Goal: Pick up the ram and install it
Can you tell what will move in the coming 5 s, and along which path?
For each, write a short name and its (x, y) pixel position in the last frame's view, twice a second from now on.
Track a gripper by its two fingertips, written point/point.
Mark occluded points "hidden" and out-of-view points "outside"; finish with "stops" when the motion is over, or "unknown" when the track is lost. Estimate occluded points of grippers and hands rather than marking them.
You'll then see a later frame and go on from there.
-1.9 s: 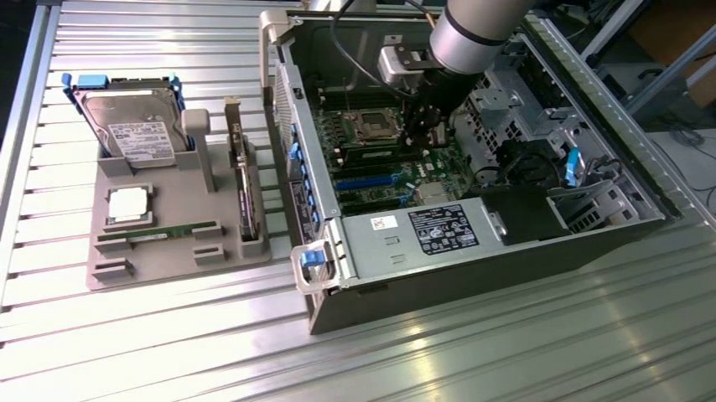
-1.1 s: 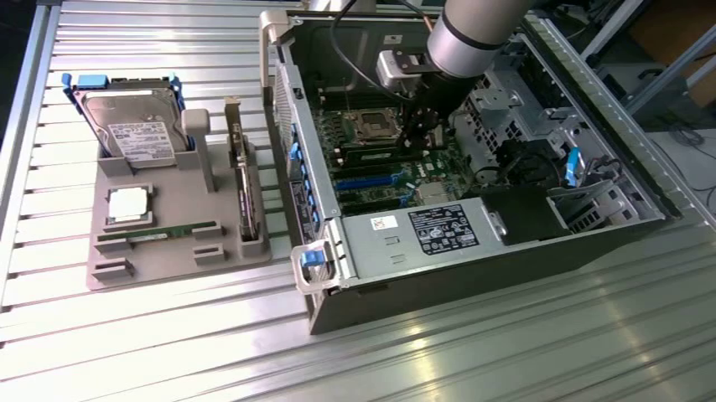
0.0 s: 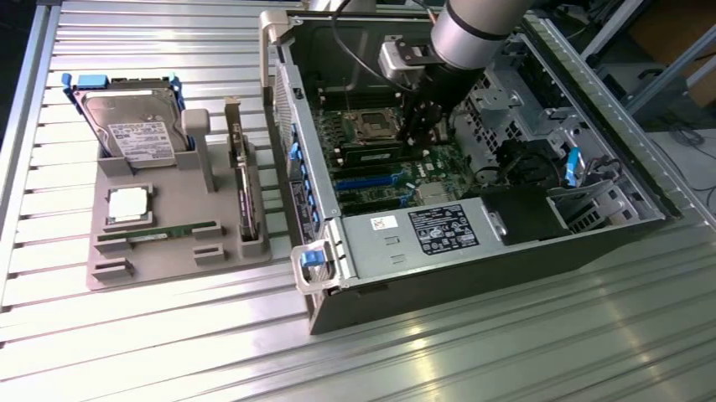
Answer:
gripper: (399, 212)/(400, 220) (401, 202)/(403, 211) (401, 202)/(403, 211) (401, 202)/(403, 211) (402, 204)/(402, 209) (407, 206)/(407, 207) (428, 207)/(428, 207) (427, 211)/(427, 211) (426, 210)/(426, 211) (425, 214)/(425, 215) (425, 216)/(425, 216)

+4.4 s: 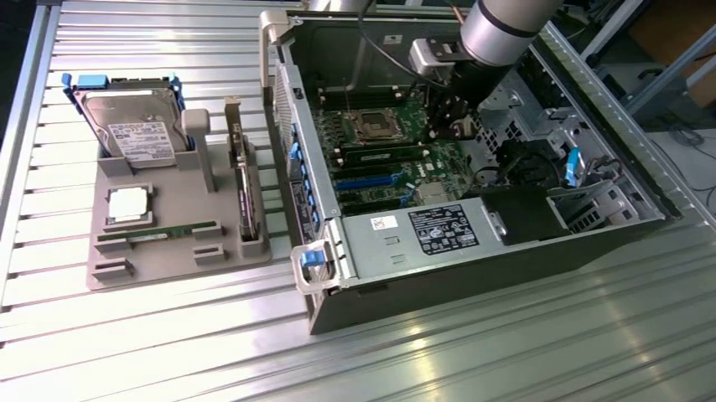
gripper: (425, 214)/(425, 215) (425, 216)/(425, 216) (424, 217)/(424, 217) (424, 218)/(424, 218) (424, 219)/(424, 219) (423, 220)/(423, 220) (423, 220)/(423, 221) (424, 219)/(424, 219) (425, 214)/(425, 214) (417, 214)/(417, 214) (395, 213)/(395, 213)

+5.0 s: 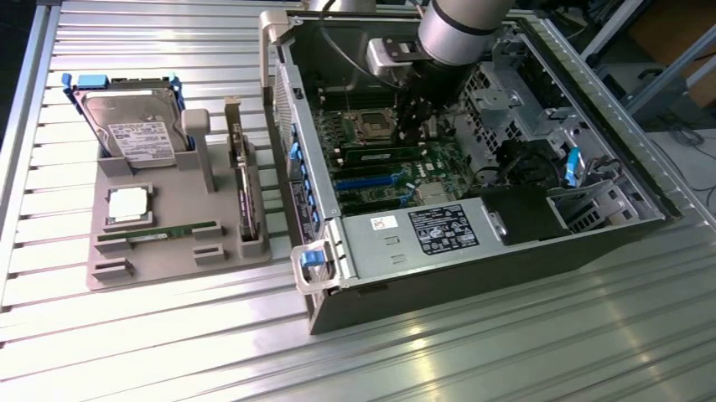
gripper: (395, 213)/(395, 213) (383, 212)/(383, 213) (365, 212)/(365, 212) (364, 213)/(364, 213) (363, 215)/(363, 215) stops

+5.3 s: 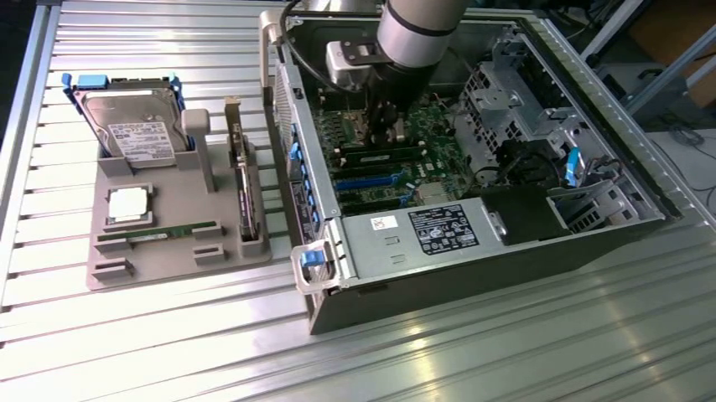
gripper: (363, 215)/(363, 215) (365, 200)/(365, 200) (368, 197)/(368, 197) (387, 198)/(387, 198) (396, 198)/(396, 198) stops

